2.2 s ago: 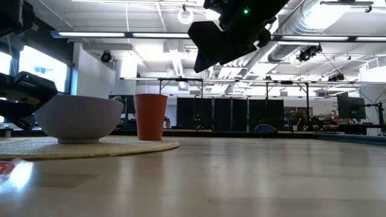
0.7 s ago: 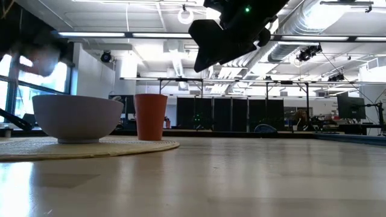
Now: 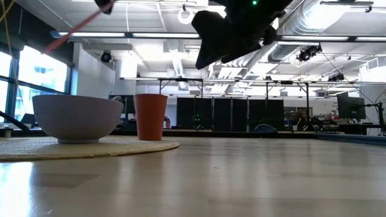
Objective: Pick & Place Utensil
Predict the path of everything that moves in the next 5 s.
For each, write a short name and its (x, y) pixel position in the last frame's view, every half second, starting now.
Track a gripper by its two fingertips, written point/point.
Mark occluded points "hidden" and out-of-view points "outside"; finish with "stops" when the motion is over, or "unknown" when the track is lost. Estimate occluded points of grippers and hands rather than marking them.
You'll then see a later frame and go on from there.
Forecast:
red straw: (98, 13) (138, 18) (153, 16) (161, 39) (165, 58) (171, 85) stops
robot's left gripper: outside outside outside (167, 13)/(167, 13) (175, 35)/(175, 35) (174, 46)/(177, 41) (164, 30)/(167, 23) (145, 25)/(145, 17) (124, 26)/(123, 17) (110, 27)/(107, 18) (102, 35)/(99, 30)
robot's right gripper: (199, 67)/(223, 62) (208, 63)/(233, 58) (207, 64)/(232, 59) (205, 81)/(230, 76) (203, 83)/(227, 78) (203, 84)/(227, 79) (203, 86)/(226, 81) (202, 84)/(224, 80) (195, 81)/(214, 80) (189, 67)/(207, 70) (207, 15)/(221, 29)

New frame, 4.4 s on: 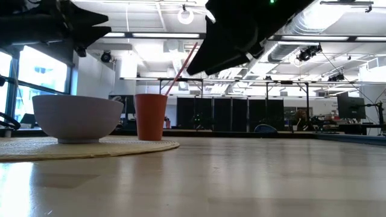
robot's left gripper: (111, 27)/(109, 17) (103, 35)/(99, 28) (98, 39)/(98, 39) (90, 36)/(90, 36) (90, 39)/(90, 39) stops
robot's right gripper: (189, 72)/(206, 73) (206, 23)/(220, 35) (213, 11)/(224, 23) (214, 20)/(216, 23) (224, 28)/(223, 30) (289, 25)/(289, 25) (304, 29)/(304, 29) (299, 48)/(299, 49) (297, 52)/(297, 53) stops

